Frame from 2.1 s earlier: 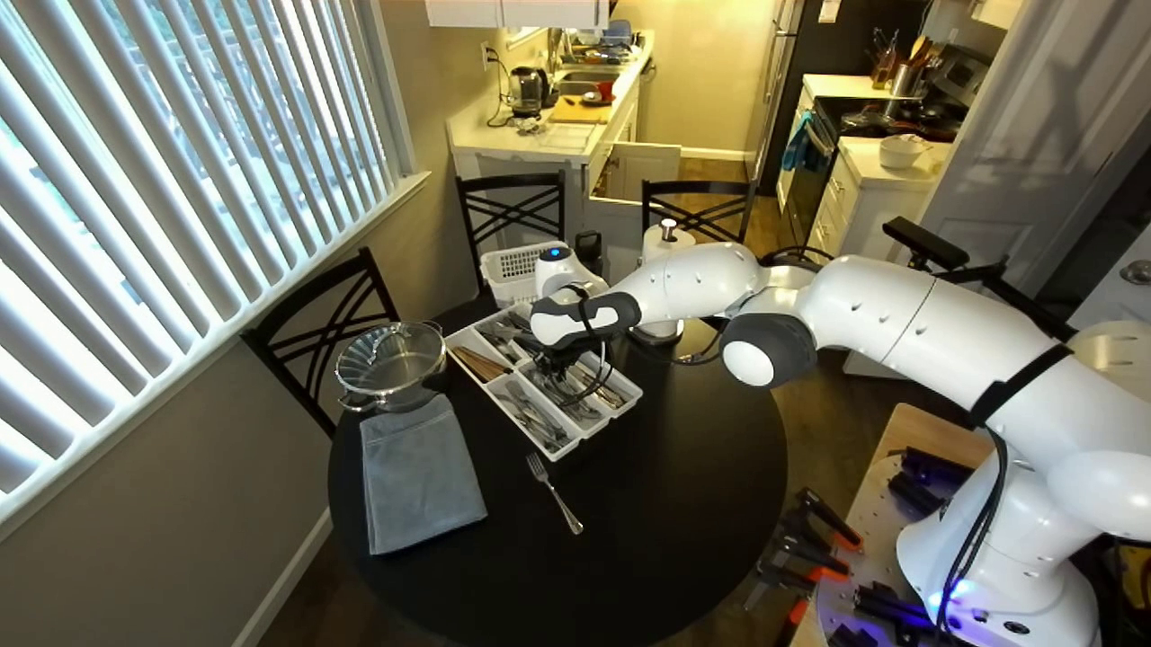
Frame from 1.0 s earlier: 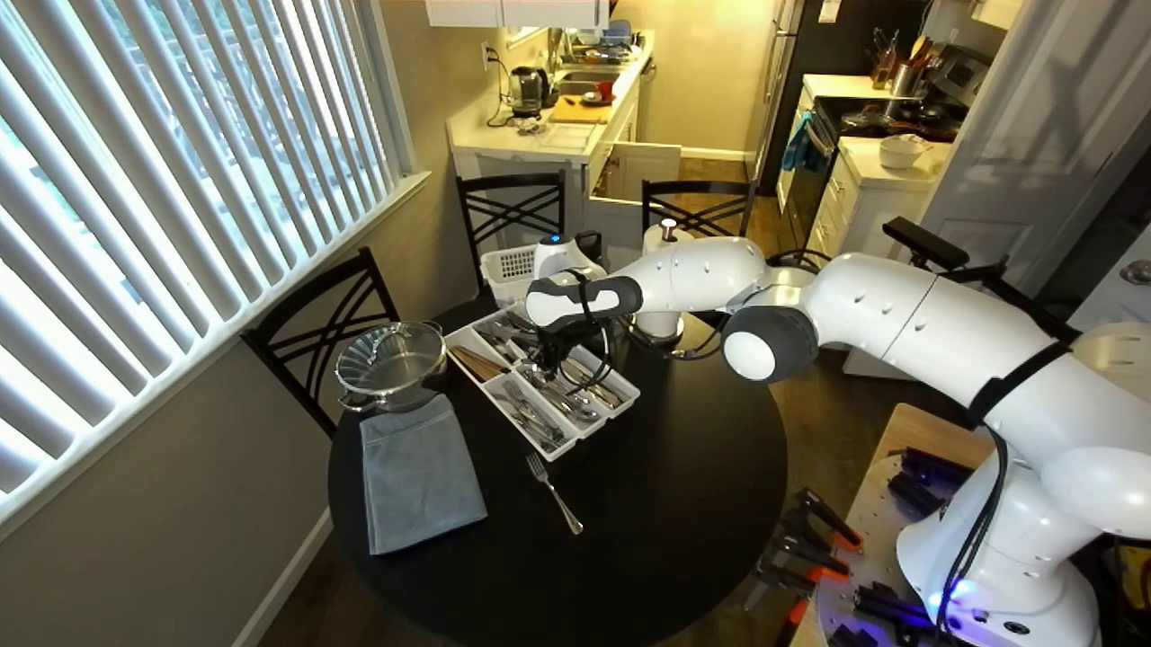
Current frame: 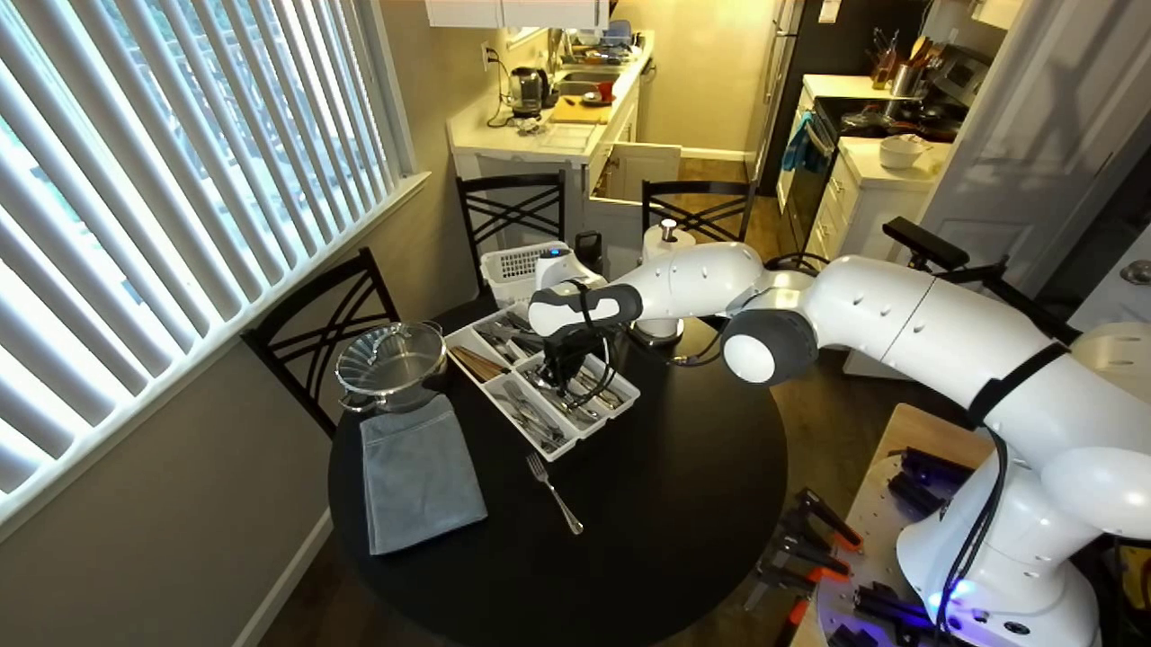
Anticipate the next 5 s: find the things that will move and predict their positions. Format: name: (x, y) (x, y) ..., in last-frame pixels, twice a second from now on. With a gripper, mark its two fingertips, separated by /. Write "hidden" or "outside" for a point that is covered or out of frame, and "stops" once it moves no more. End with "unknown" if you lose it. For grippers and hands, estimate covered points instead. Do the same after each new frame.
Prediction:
small metal spoon: (556, 392) (556, 392) (556, 392) (556, 392) (556, 392) (556, 392) (556, 392) (556, 390) (556, 385) (551, 378) (537, 368)
gripper: (564, 394)/(562, 395) (567, 394)/(555, 399) (576, 390)/(550, 401) (582, 388)/(556, 401) (569, 390)/(559, 396) (560, 388)/(560, 388) (570, 388)/(561, 397) (569, 391)/(560, 401) (562, 394)/(561, 395) (546, 359)/(545, 360) (537, 343)/(536, 343)

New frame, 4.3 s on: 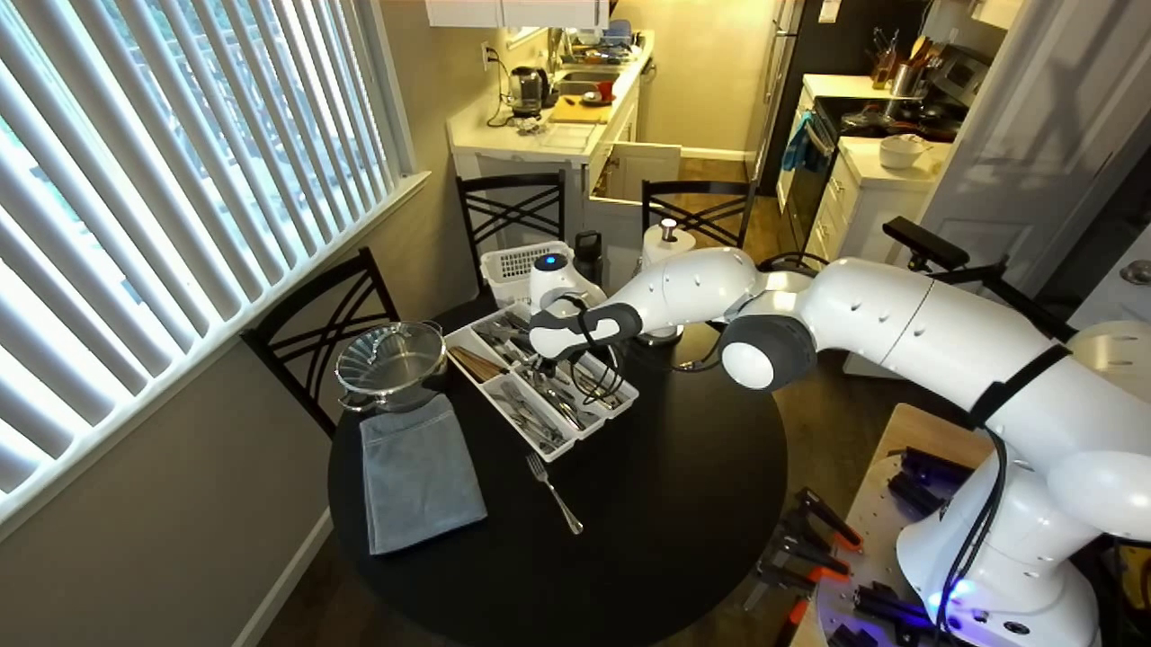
small metal spoon: (556, 381) (542, 372) (527, 362) (515, 360) (524, 377) (543, 395) (552, 403) (552, 405) (551, 408) (550, 412) (567, 435)
gripper: (551, 374)/(551, 375) (539, 347)/(539, 347) (524, 330)/(523, 331) (503, 336)/(502, 336) (509, 341)/(508, 342) (519, 353)/(518, 353) (525, 349)/(524, 349) (525, 348)/(525, 348) (517, 366)/(516, 367) (535, 367)/(535, 368) (577, 432)/(576, 433)

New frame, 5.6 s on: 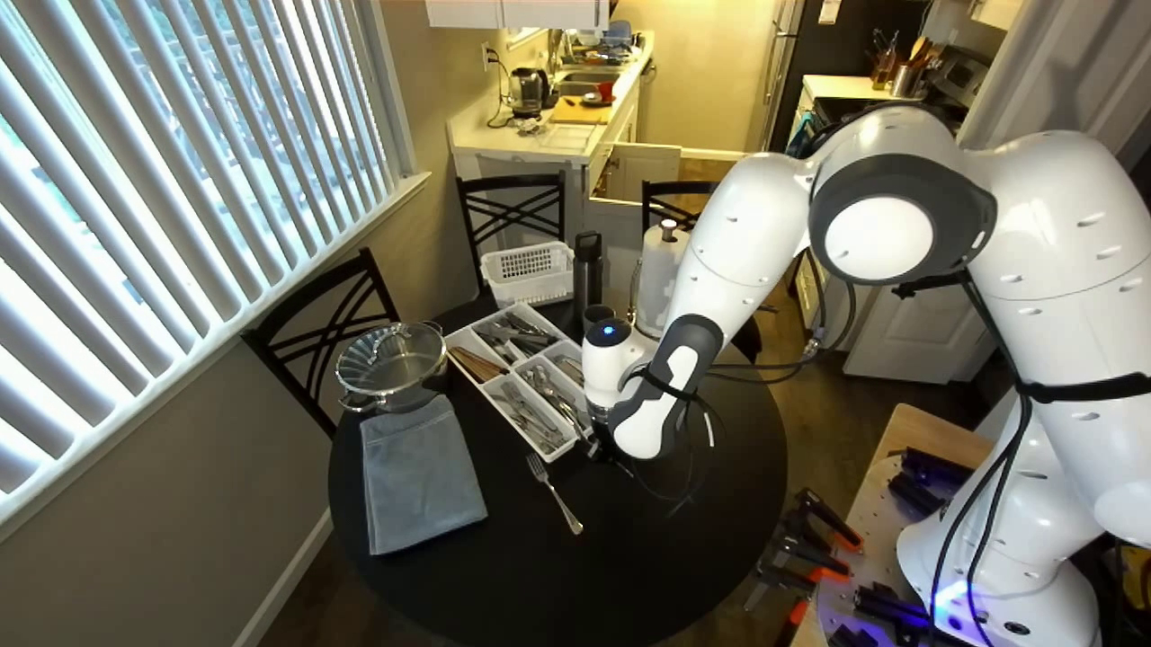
gripper: (613, 461)/(612, 462) (613, 489)/(612, 490) (611, 490)/(610, 492) (616, 483)/(601, 497) (635, 439)/(608, 464) (629, 370)/(599, 395) (597, 336)/(566, 356) (585, 341)/(553, 357) (577, 349)/(546, 362) (615, 337)/(587, 346) (604, 333)/(576, 344)

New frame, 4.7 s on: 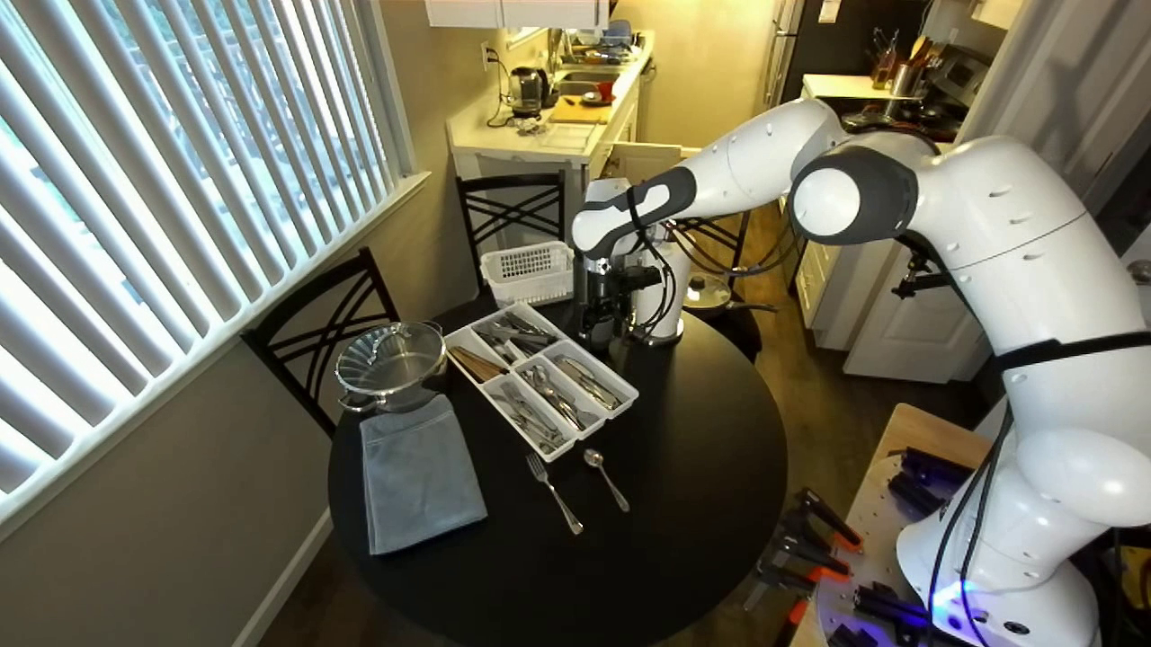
gripper: (618, 337)/(589, 348) (591, 342)/(564, 353) (580, 351)/(553, 362) (587, 347)/(559, 355) (593, 353)/(564, 361) (599, 364)/(569, 371) (600, 370)/(568, 375) (599, 371)/(578, 375) (602, 378)/(592, 381) (600, 380)/(589, 384) (585, 390)/(585, 390)

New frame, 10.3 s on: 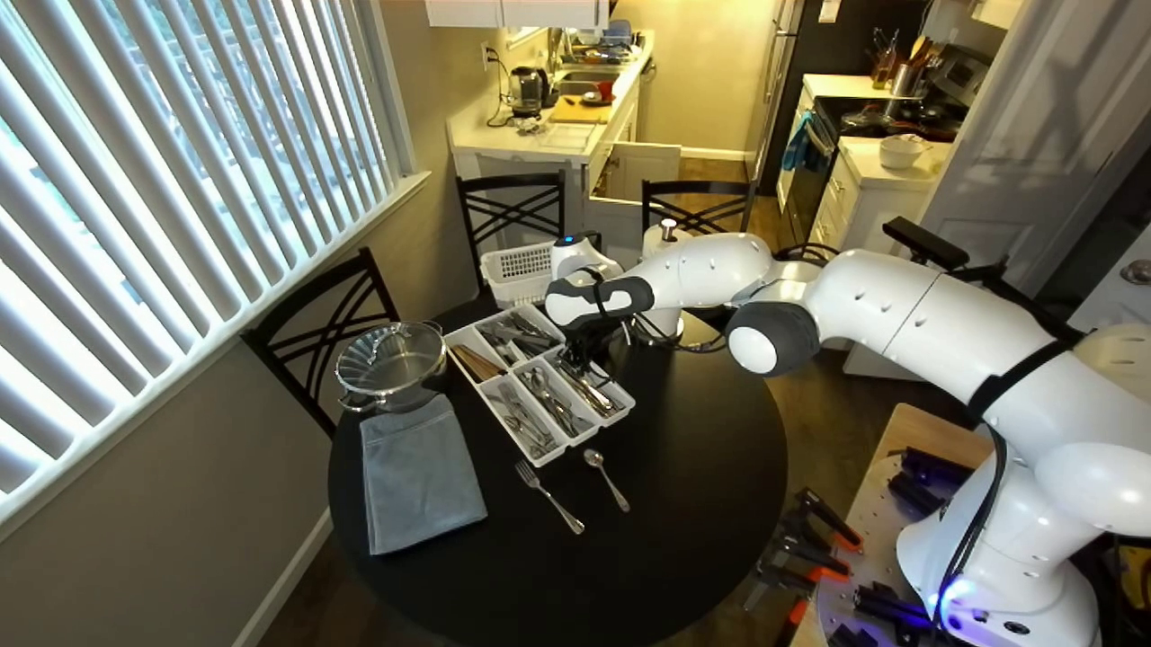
metal table knife: (584, 388) (584, 388) (583, 384) (582, 379) (581, 374) (566, 340) (556, 322) (551, 328) (546, 334) (548, 358) (552, 389)
gripper: (588, 371)/(583, 375) (604, 385)/(587, 397) (599, 390)/(589, 398) (595, 391)/(593, 392) (594, 377)/(592, 378) (581, 346)/(579, 348) (565, 324)/(562, 325) (567, 328)/(564, 329) (556, 334)/(554, 335) (539, 348)/(537, 350) (543, 378)/(540, 379)

